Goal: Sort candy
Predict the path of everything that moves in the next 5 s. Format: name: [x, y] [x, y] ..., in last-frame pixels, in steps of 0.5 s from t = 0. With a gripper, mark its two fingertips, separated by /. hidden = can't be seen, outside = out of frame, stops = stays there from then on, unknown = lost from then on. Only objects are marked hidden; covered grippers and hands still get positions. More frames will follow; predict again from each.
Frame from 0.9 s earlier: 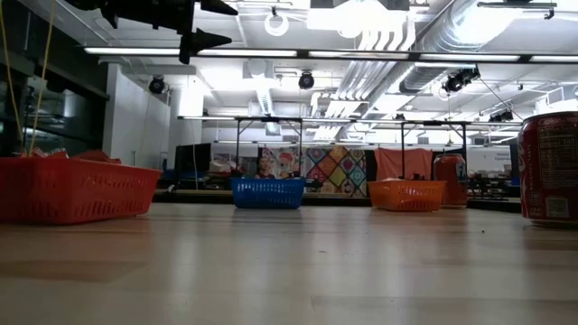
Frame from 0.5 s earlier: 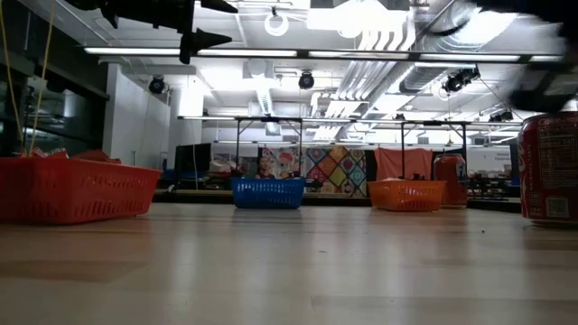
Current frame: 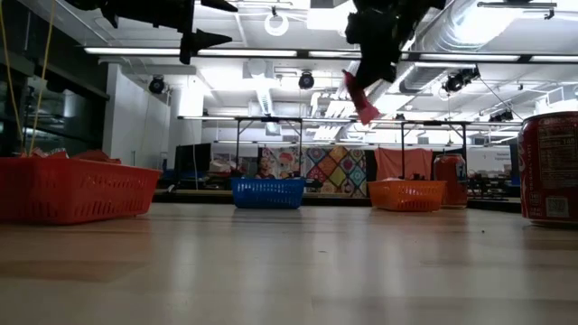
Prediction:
red wrapped candy: [360, 98] [390, 131] hidden hidden hidden hidden hidden hidden hidden hidden hidden
robot's left gripper: [233, 39]/[238, 12] [233, 37]/[238, 10] [233, 34]/[237, 6] [233, 34]/[237, 6] [235, 11]/outside outside [148, 10]/[148, 10] [153, 33]/[153, 33] [154, 41]/[154, 41] stops
robot's right gripper: [353, 92]/[353, 92] [388, 118]/[388, 118] [409, 179]/[409, 179] [395, 175]/[407, 179] [357, 100]/[371, 110] [361, 67]/[362, 67] [381, 14]/[381, 15] outside outside [501, 1]/[501, 1] [498, 50]/[498, 50]

